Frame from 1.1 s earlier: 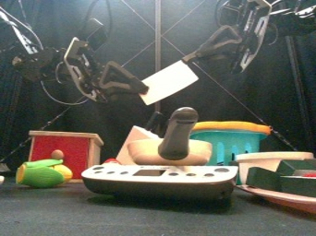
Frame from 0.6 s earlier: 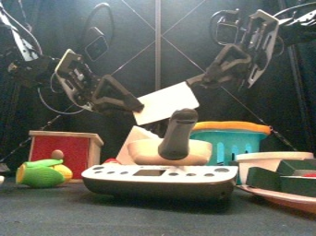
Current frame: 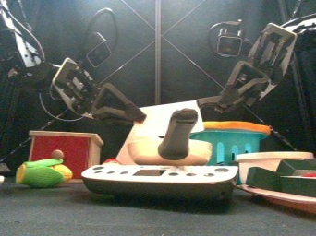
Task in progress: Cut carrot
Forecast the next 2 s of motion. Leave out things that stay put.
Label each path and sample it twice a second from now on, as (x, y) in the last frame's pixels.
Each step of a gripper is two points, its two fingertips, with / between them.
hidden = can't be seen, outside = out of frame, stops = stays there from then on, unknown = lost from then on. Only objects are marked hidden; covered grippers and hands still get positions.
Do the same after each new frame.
toy cleaver with white blade: (174, 119) (176, 123) (177, 128) (177, 132) (176, 137)
left gripper: (146, 117)/(143, 122) (148, 119)/(144, 124) (150, 122)/(146, 127) (149, 127)/(145, 131) (149, 132)/(144, 135)
right gripper: (219, 111)/(216, 106) (223, 117)/(220, 112) (228, 123)/(225, 118) (228, 129)/(225, 125) (229, 136)/(226, 131)

